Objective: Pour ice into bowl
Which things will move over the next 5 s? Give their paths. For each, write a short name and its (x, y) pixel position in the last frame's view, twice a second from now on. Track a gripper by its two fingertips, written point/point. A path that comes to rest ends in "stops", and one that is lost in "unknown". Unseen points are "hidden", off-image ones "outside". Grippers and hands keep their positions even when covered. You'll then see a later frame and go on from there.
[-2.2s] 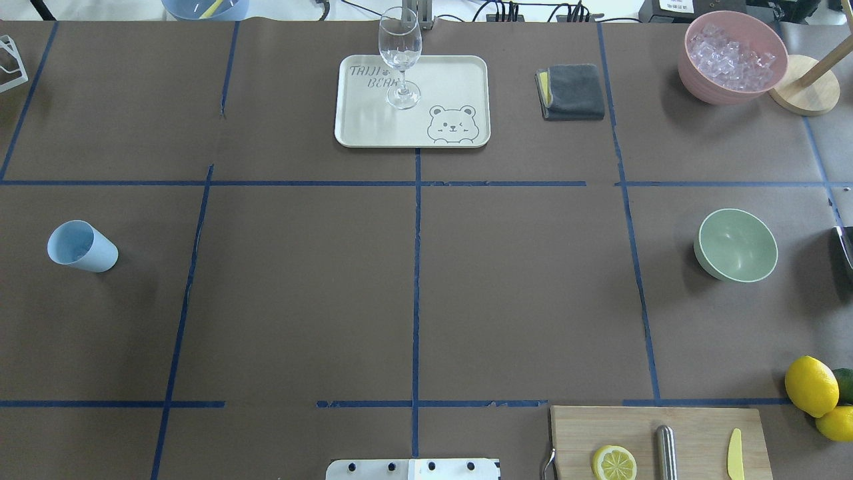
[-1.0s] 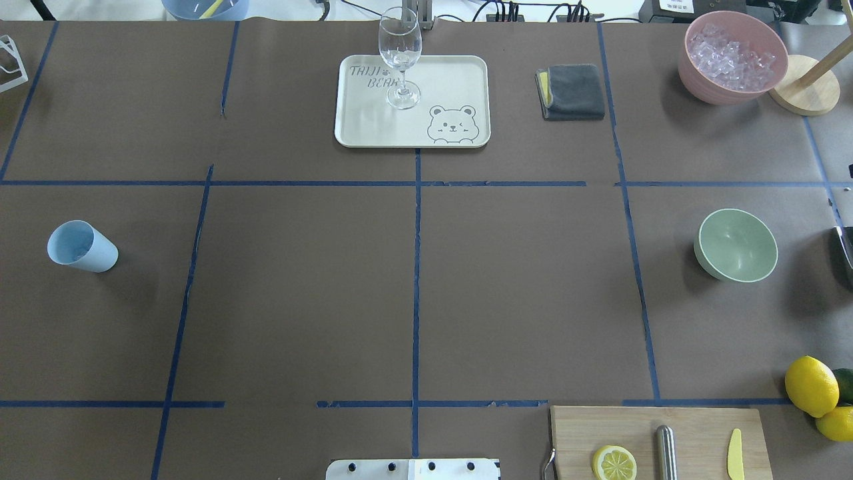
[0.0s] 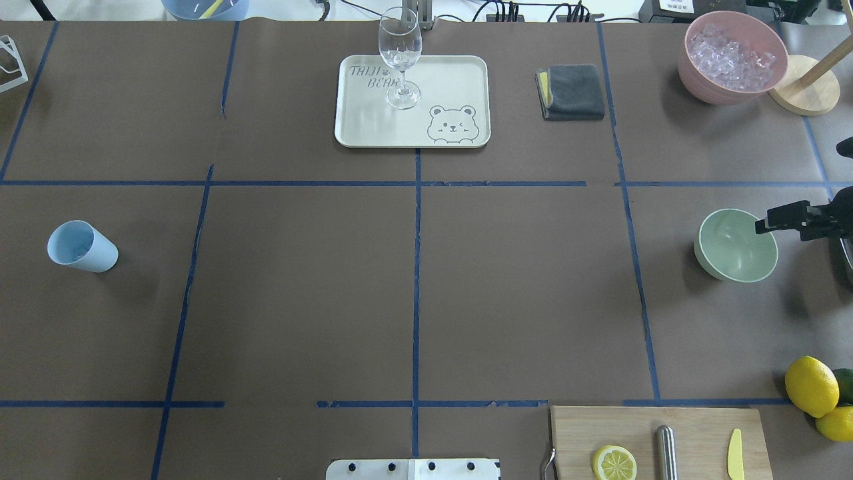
green bowl: (736, 245) (736, 245) (728, 247) (711, 236) (621, 206) (491, 208) (434, 225) (414, 236) (378, 249) (343, 260) (325, 261)
robot's left gripper: outside outside outside outside outside (6, 235)/(60, 241) (28, 263)/(81, 267) (51, 252)/(102, 254) (59, 246)/(111, 248) (67, 245)/(114, 247) (71, 226)/(109, 229)
robot's right gripper: (753, 231)/(795, 237) (749, 244)/(790, 249) (745, 253)/(760, 255) (734, 246)/(736, 246) (654, 207)/(656, 208) (516, 226)/(519, 227) (469, 245)/(471, 246) (447, 257)/(449, 258) (409, 271)/(412, 272) (380, 278)/(383, 279) (354, 275)/(356, 276)

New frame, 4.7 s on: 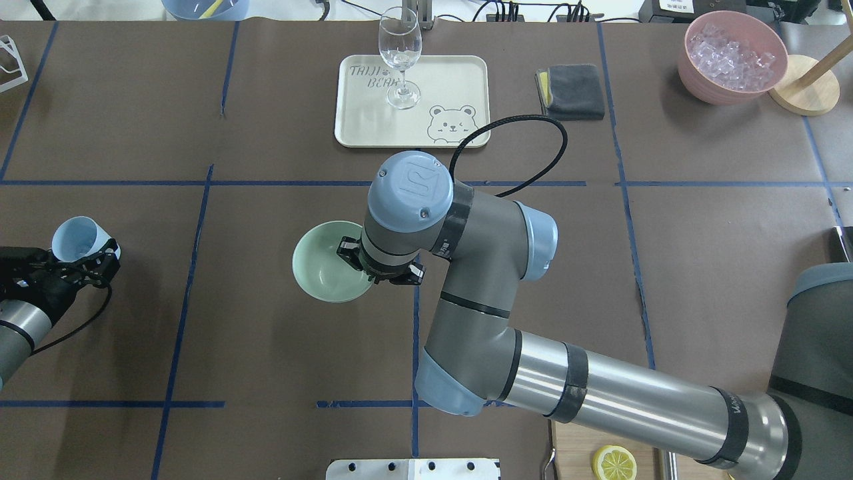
green bowl: (335, 261) (320, 260) (300, 254) stops
light blue cup: (85, 243) (84, 233) (80, 203) (83, 201) (148, 216) (211, 231) (223, 234) (231, 230) (230, 224) (223, 219) (219, 215)
clear ice cubes: hidden hidden hidden hidden hidden (210, 237) (220, 239) (231, 240) hidden hidden (303, 260)
robot's left gripper: (71, 242)/(112, 243) (70, 215)/(108, 219) (68, 200)/(107, 206) (80, 195)/(120, 203) (145, 198)/(185, 208) (192, 221)/(232, 235) (204, 216)/(237, 237) (218, 209)/(240, 232) (225, 206)/(236, 228) (221, 203)/(224, 223) (219, 199)/(218, 218)
robot's right gripper: (371, 277)/(374, 278) (346, 276)/(348, 277) (336, 267)/(339, 268) (324, 256)/(361, 268) (390, 255)/(441, 269) (405, 254)/(456, 267) stops

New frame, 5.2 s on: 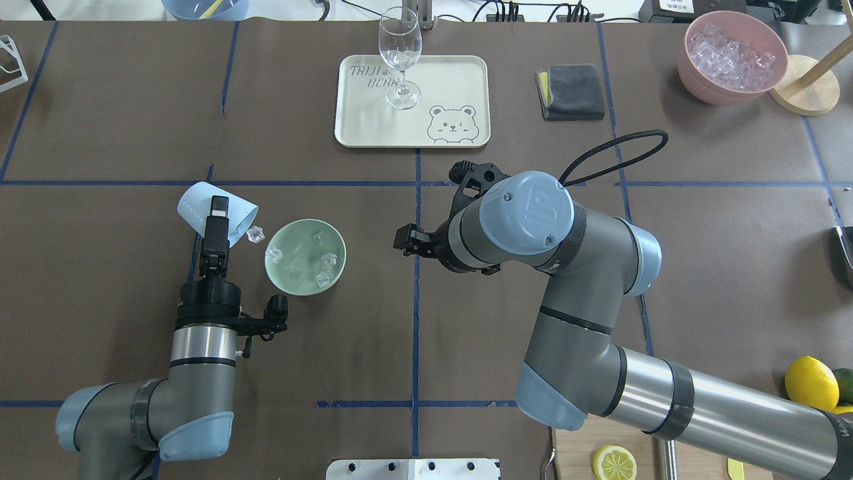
light blue cup: (219, 213) (222, 214) (226, 215) (232, 215) (235, 212) (213, 202) (179, 203) (145, 198) (105, 181) (83, 188) (59, 201)
robot's left gripper: (220, 198)/(217, 217) (220, 198)/(217, 217) (222, 193)/(221, 214) (238, 203)/(238, 230) (228, 186)/(237, 219) (193, 182)/(218, 215) (167, 192)/(205, 216) (128, 197)/(169, 217) (93, 178)/(135, 195) (77, 176)/(117, 190) (50, 200)/(84, 209)
robot's right gripper: (407, 251)/(457, 266) (407, 251)/(457, 266) (406, 252)/(457, 266) (405, 252)/(456, 267) (401, 255)/(451, 270) (390, 262)/(441, 278) (356, 249)/(407, 267) (326, 233)/(376, 252) (317, 247)/(365, 264) (323, 266)/(355, 276) (334, 265)/(336, 266)

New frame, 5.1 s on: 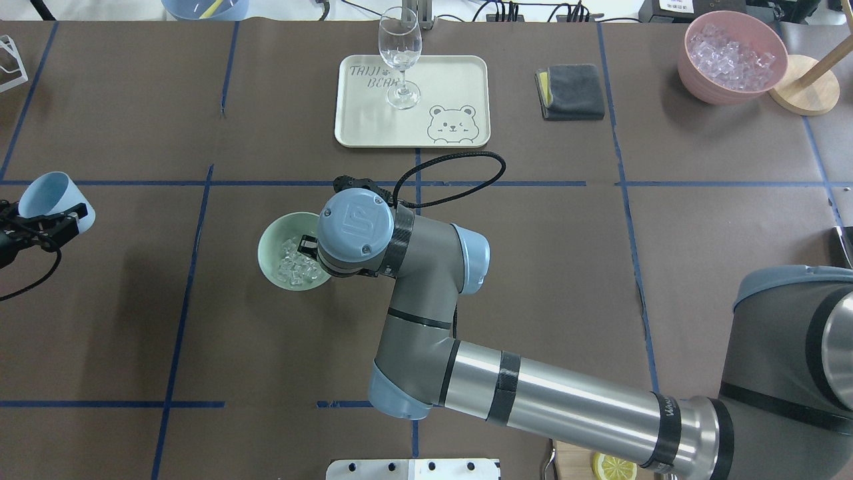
green bowl: (297, 251) (305, 222) (341, 211) (388, 208) (433, 202) (476, 208) (546, 209) (622, 209) (698, 217) (736, 238) (744, 255)
light blue cup: (56, 203) (28, 202) (33, 213) (46, 230) (61, 247) stops
clear ice cubes: (300, 261) (309, 235) (344, 226) (388, 223) (431, 218) (473, 223) (540, 224) (614, 224) (688, 231) (725, 251) (731, 267)
robot's left gripper: (44, 202)/(77, 209) (14, 202)/(47, 203) (29, 222)/(62, 223) (44, 238)/(77, 240) (35, 240)/(80, 243) (30, 236)/(80, 242) (10, 220)/(63, 231) outside/(41, 187) outside/(17, 166) outside outside
robot's right gripper: (334, 262)/(336, 263) (344, 233)/(346, 234) (404, 227)/(406, 228) (441, 219)/(443, 220) (470, 218)/(473, 219) (509, 221)/(511, 222) (568, 227)/(571, 228) (651, 215)/(654, 215) (734, 217)/(736, 217) (766, 242)/(769, 242) (772, 259)/(778, 259)

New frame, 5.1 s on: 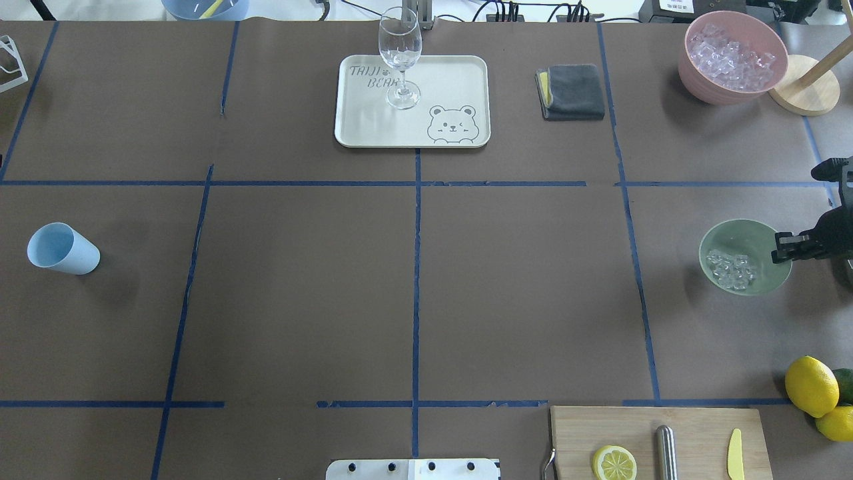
robot's right gripper: (771, 259)/(781, 260) (784, 245)/(834, 243) outside outside outside outside outside outside outside outside outside

